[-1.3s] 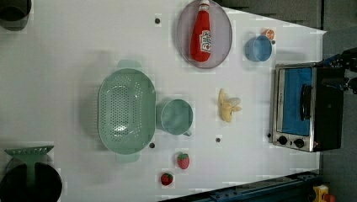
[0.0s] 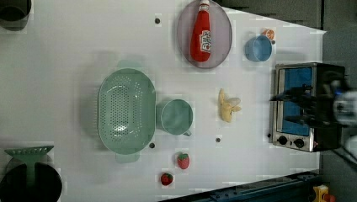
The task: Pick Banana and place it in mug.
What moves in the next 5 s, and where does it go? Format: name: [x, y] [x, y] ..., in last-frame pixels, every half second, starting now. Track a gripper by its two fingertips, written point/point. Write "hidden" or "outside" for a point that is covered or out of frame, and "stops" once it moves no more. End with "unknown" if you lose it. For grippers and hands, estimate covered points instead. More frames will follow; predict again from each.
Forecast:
peeled toy banana: [228, 107] [228, 107] [228, 107] [226, 106] [228, 102] [245, 105] [294, 103] [298, 112] [246, 125] [205, 122] [180, 120]
robot gripper: [271, 100]/[284, 118] [250, 101]/[264, 116] [229, 101]/[243, 114] [219, 104]/[231, 112] [220, 103]/[229, 108] [238, 105]/[246, 109] [284, 103]/[293, 108] [289, 112]/[298, 118] [237, 124]/[245, 130] [196, 122]/[205, 128] [171, 118]/[181, 125]

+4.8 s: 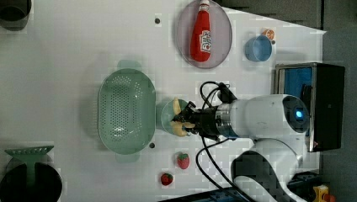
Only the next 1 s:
robot gripper: [172, 120]/[181, 127] [170, 116]/[179, 123] [165, 116]/[177, 127]

